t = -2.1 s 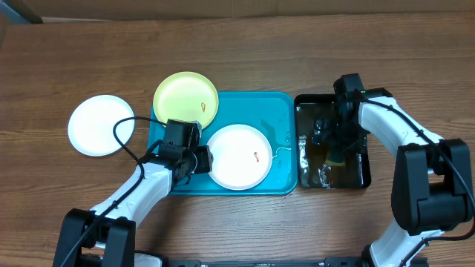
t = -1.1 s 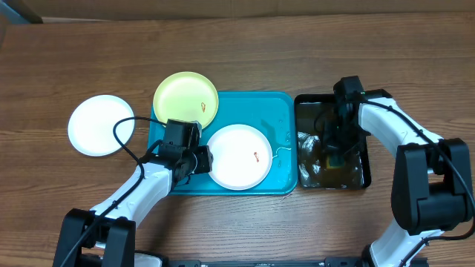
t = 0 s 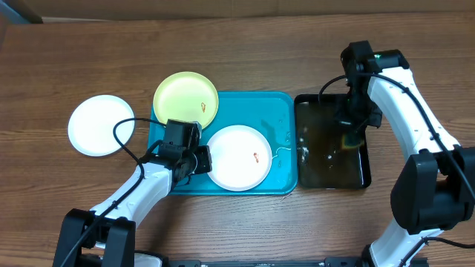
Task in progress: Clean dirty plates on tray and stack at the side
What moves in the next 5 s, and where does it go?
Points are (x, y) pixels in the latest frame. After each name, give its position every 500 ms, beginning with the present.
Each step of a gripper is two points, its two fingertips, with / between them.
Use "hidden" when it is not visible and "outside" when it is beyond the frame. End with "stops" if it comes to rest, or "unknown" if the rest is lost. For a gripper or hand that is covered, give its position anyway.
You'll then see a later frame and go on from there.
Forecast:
green and yellow sponge: (353, 135) (345, 135) (345, 135) (319, 125) (297, 133) (275, 142) (258, 149) (260, 151) (262, 152) stops
robot's right gripper: (351, 129)/(352, 129) (344, 128)/(344, 128) (345, 128)/(345, 128) (319, 120)/(319, 120) (260, 136)/(261, 136) (257, 141)/(257, 140) (257, 142)/(259, 141) (261, 142)/(265, 140) (259, 143)/(273, 137) (256, 150)/(271, 145) (260, 153)/(267, 150)

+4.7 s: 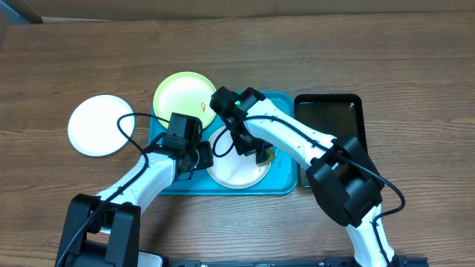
white plate: (238, 156) (238, 156) (236, 156) (236, 156) (236, 156) (236, 156) (237, 156) (237, 156) (242, 122) (278, 108) (319, 110)
green and yellow sponge: (263, 154) (263, 155) (259, 156) (247, 158) (269, 135) (314, 125) (331, 129) (330, 130) (330, 130) (330, 130) hidden
robot's left gripper: (203, 157)/(206, 156) (203, 157)/(206, 156) (203, 157)/(206, 156) (202, 157)/(205, 156) (202, 157)/(207, 156) (202, 156)/(208, 155) (203, 158)/(205, 158) (203, 159)/(204, 159) (199, 125)/(199, 125) (241, 100)/(241, 100) (288, 100)/(288, 100)
robot's right gripper: (257, 149)/(266, 146) (264, 152)/(264, 152) (257, 153)/(257, 153) (240, 158)/(240, 158) (251, 136)/(251, 136) (326, 123)/(327, 123) (321, 125)/(342, 130) (348, 84)/(379, 100) (362, 71)/(392, 89) stops

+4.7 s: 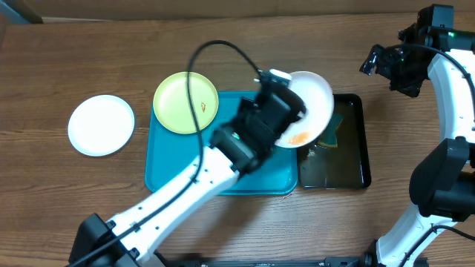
white plate: (300, 110) (327, 108) (327, 97) (320, 104) (296, 125) (208, 94) (102, 105) (101, 112) (101, 119) (100, 125) (100, 125)
robot's left gripper: (263, 100)/(263, 100) (303, 99)/(303, 99) (315, 85)/(315, 85) (309, 93)/(309, 93) (289, 108)/(289, 108) (171, 101)/(171, 101) (67, 136)/(67, 136) (66, 141)/(66, 141) (62, 147)/(72, 130) (118, 114)/(134, 102) (145, 105)/(158, 100)

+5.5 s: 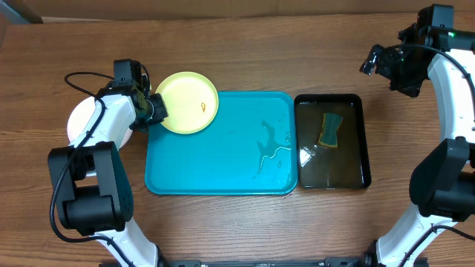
yellow plate: (186, 102) (194, 115) (202, 127) (211, 136) (213, 137) (213, 137) (214, 136) (217, 133) (220, 131) stops
robot's left gripper: (154, 116)/(159, 114) (156, 117)/(159, 116) (169, 135)/(169, 135) (180, 141)/(186, 140) (180, 123)/(192, 122) (179, 133)/(189, 133) (180, 135)/(188, 134) (185, 139)/(190, 139) (186, 134)/(192, 133) (191, 134)/(192, 134) (190, 135)/(193, 135)
robot's right gripper: (362, 71)/(392, 88) (362, 71)/(392, 88) (362, 71)/(392, 88) (362, 71)/(392, 88) (362, 71)/(392, 88) (362, 71)/(392, 88) (362, 71)/(392, 88) (362, 71)/(392, 88) (361, 69)/(391, 87) (340, 102)/(365, 116) (315, 133)/(345, 141)

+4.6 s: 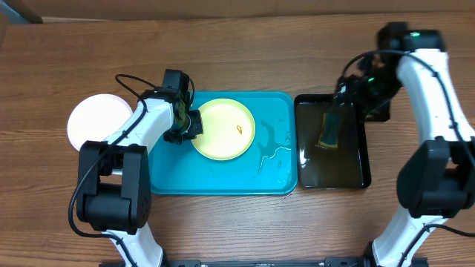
green and yellow sponge: (330, 130) (330, 131) (329, 145) (332, 143) (331, 143) (333, 143) (339, 140) (341, 137) (339, 133) (339, 132) (311, 129)
robot's right gripper: (330, 110)/(360, 122) (316, 137)/(343, 144) (328, 150)/(333, 152) (316, 132)/(345, 139) (322, 138)/(343, 144) (335, 145)/(336, 145) (343, 134)/(343, 134) (344, 136)/(344, 136) (339, 130)/(340, 130) (339, 127)/(339, 127) (311, 124)/(311, 124)

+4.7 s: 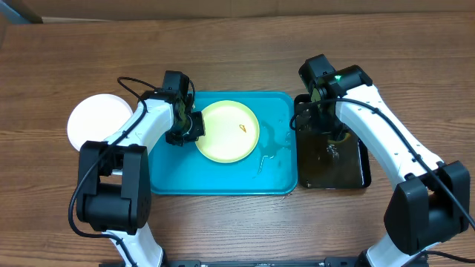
green and yellow sponge: (338, 132) (292, 126) (259, 128) (250, 135) (248, 136) (245, 137) (240, 137) (250, 124) (313, 130) (336, 134) (335, 135)
robot's right gripper: (338, 128)/(338, 128) (292, 121)/(292, 121) (250, 117)/(250, 117) (253, 124)/(254, 124) (252, 126)/(253, 126) (247, 131)/(247, 131) (232, 138)/(232, 138) (256, 117)/(256, 117) (334, 124)/(334, 124) (330, 133)/(350, 137) (357, 100)/(391, 116)

